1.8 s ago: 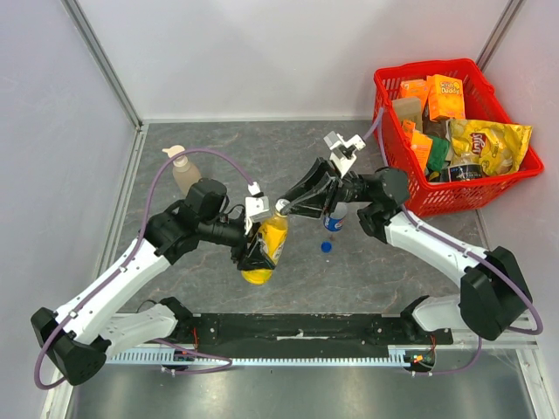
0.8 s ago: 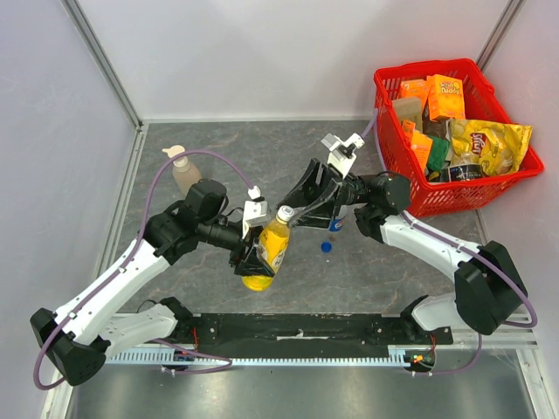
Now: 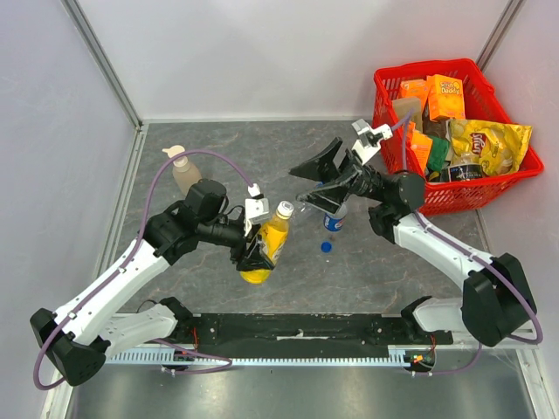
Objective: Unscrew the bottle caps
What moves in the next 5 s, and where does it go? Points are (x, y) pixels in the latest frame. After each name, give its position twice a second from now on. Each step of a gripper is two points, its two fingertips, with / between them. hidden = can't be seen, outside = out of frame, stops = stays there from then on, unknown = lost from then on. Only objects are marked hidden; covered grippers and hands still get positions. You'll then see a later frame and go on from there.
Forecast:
yellow juice bottle: (269, 246) (265, 235) (257, 228) (255, 226) (255, 226) (255, 227) (256, 227) (259, 233) (265, 247) (269, 255) (269, 250)
white bottle cap: (285, 209) (283, 200) (278, 193) (276, 190) (275, 190) (274, 190) (274, 190) (274, 194) (277, 205) (284, 213) (291, 206)
robot's left gripper: (272, 246)/(274, 265) (264, 234)/(271, 253) (253, 227)/(264, 243) (251, 226)/(263, 241) (251, 226)/(263, 242) (252, 226)/(264, 242) (252, 227)/(264, 242) (259, 231)/(268, 248) (269, 249)/(272, 267) (277, 259)/(273, 278) (277, 261)/(273, 280)
robot's right gripper: (297, 193)/(290, 170) (294, 173)/(306, 165) (293, 175)/(308, 170) (280, 185)/(292, 174) (272, 188)/(280, 180) (271, 187)/(277, 182) (270, 188)/(274, 185) (271, 191)/(273, 186) (274, 208)/(273, 200) (282, 219)/(279, 210) (288, 207)/(288, 197)

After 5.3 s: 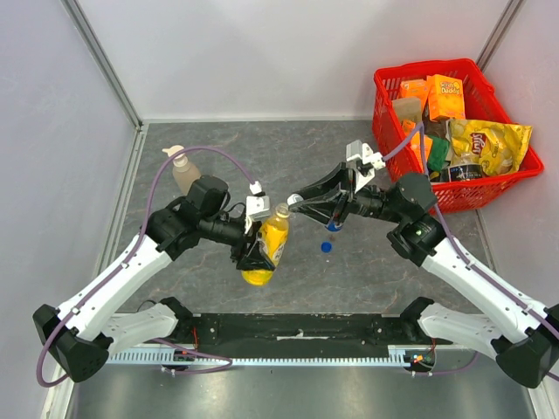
yellow juice bottle: (269, 247) (262, 214) (253, 196) (250, 184) (253, 181) (256, 175) (258, 173) (259, 172) (259, 173) (259, 175) (259, 178)
white bottle cap: (295, 202) (299, 216) (295, 232) (286, 255) (285, 261) hidden hidden (286, 263) stops
robot's left gripper: (273, 248)/(275, 267) (261, 215)/(274, 229) (249, 194)/(267, 203) (243, 183)/(261, 189) (248, 175)/(265, 181) (252, 172)/(268, 179) (254, 169)/(271, 177) (254, 169)/(270, 175) (253, 172)/(270, 177) (251, 171)/(272, 177) (246, 179)/(269, 185)
robot's right gripper: (290, 203)/(292, 195) (295, 219)/(297, 211) (292, 234)/(296, 228) (279, 259)/(283, 253) (282, 261)/(287, 255) (285, 265)/(290, 260) (280, 270)/(295, 253) (270, 261)/(287, 240) (265, 249)/(284, 224) stops

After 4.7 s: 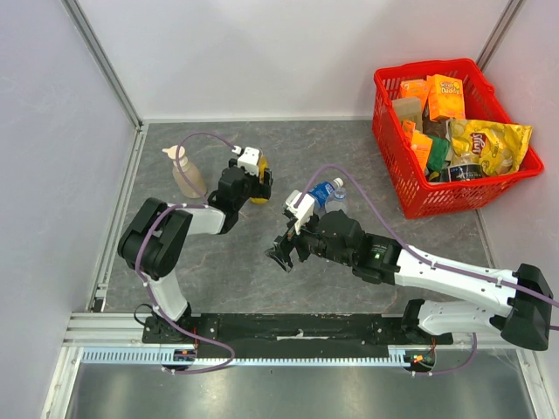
clear water bottle with blue label and white cap: (314, 201) (314, 201) (314, 201) (314, 201) (314, 201) (314, 201) (314, 201) (314, 198) (314, 191) (319, 162) (304, 136)
robot's left gripper: (250, 173)/(272, 179) (245, 171)/(269, 178) (238, 154)/(264, 164) (259, 157)/(278, 172) (271, 167)/(287, 181) (289, 173)/(305, 183) (294, 196)/(310, 207) (293, 206)/(308, 216) (297, 203)/(310, 212) (304, 176)/(318, 185) (285, 149)/(302, 160)
robot's right gripper: (267, 250)/(286, 225) (266, 246)/(285, 221) (272, 236)/(292, 211) (289, 222)/(311, 198) (304, 200)/(326, 178) (323, 185)/(345, 168) (326, 186)/(347, 170) (326, 187)/(346, 171) (327, 189)/(346, 173) (328, 189)/(348, 173) (328, 175)/(348, 160)

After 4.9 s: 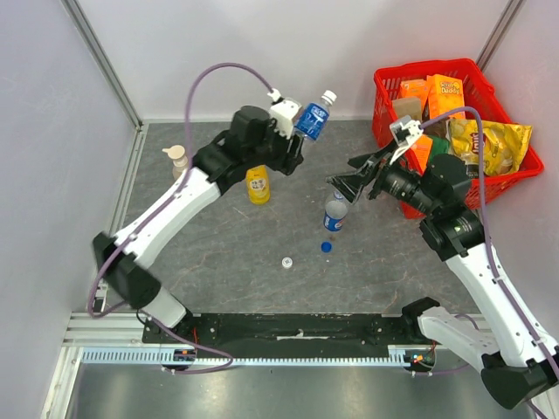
clear water bottle with blue label and white cap: (307, 131) (274, 175) (276, 185) (280, 188) (282, 190) (282, 192) (284, 200) (286, 208) (294, 219) (297, 227) (297, 226)
robot's left gripper: (286, 149)/(303, 160) (253, 196)/(269, 207) (256, 205)/(271, 216) (260, 208)/(275, 219) (262, 209)/(276, 220) (261, 211)/(276, 221) (262, 214)/(276, 225) (269, 225)/(281, 236) (282, 235)/(288, 248) (291, 249)/(290, 262) (291, 246)/(291, 259)
robot's right gripper: (328, 176)/(348, 160) (320, 151)/(337, 144) (308, 151)/(318, 149) (302, 150)/(310, 150) (300, 153)/(306, 154) (299, 158)/(301, 159) (298, 159)/(300, 160) (301, 168)/(301, 167) (309, 175)/(307, 170) (312, 185)/(309, 179) (315, 192)/(302, 167)

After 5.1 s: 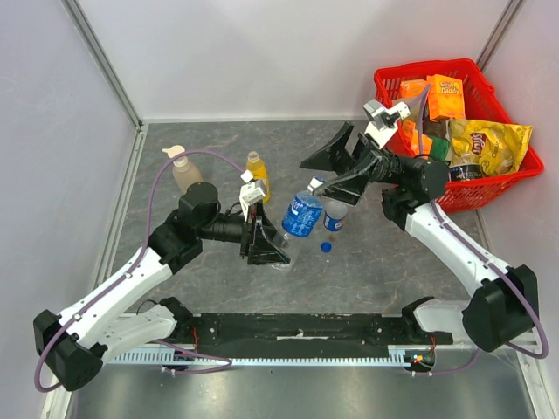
clear water bottle with blue label and white cap: (296, 225) (287, 219) (276, 213) (271, 210) (271, 211) (271, 212) (276, 221) (283, 231) (286, 239) stops
robot's left gripper: (288, 245)/(290, 259) (274, 237)/(283, 248) (259, 227)/(272, 239) (259, 228)/(271, 240) (258, 229)/(271, 240) (260, 229)/(271, 241) (270, 237)/(277, 251) (280, 248)/(280, 265) (285, 258)/(278, 275) (285, 257)/(280, 274) (280, 252)/(281, 268)
robot's right gripper: (312, 188)/(301, 163) (301, 154)/(312, 142) (294, 159)/(308, 156) (282, 169)/(291, 167) (282, 169)/(286, 168) (281, 169)/(284, 167) (285, 179)/(286, 173) (296, 193)/(293, 184) (305, 204)/(300, 193) (304, 215)/(294, 185) (295, 195)/(292, 164)

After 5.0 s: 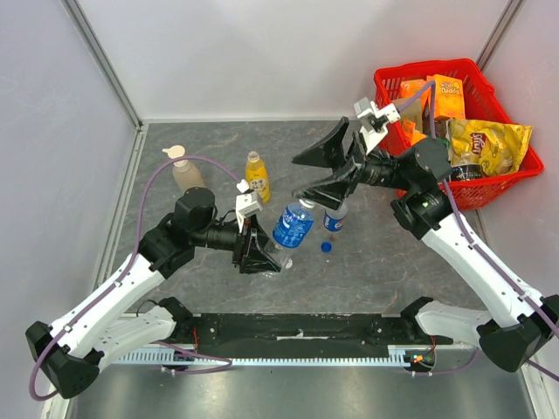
clear water bottle with blue label and white cap: (287, 235) (274, 222) (255, 203) (255, 203) (254, 202) (253, 201) (256, 206) (267, 221) (276, 238) (278, 236) (279, 233)
robot's left gripper: (278, 251)/(281, 267) (262, 238)/(271, 252) (242, 220)/(257, 232) (240, 221)/(256, 232) (240, 221)/(255, 233) (239, 218)/(255, 230) (244, 221)/(257, 236) (261, 237)/(267, 255) (276, 251)/(274, 272) (278, 250)/(275, 271) (277, 247)/(277, 266)
robot's right gripper: (293, 189)/(292, 159) (281, 163)/(293, 150) (277, 160)/(292, 156) (271, 162)/(283, 161) (271, 166)/(274, 165) (269, 163)/(271, 162) (271, 167)/(272, 164) (284, 185)/(283, 179) (296, 204)/(293, 196) (300, 215)/(291, 187) (298, 214)/(289, 180)

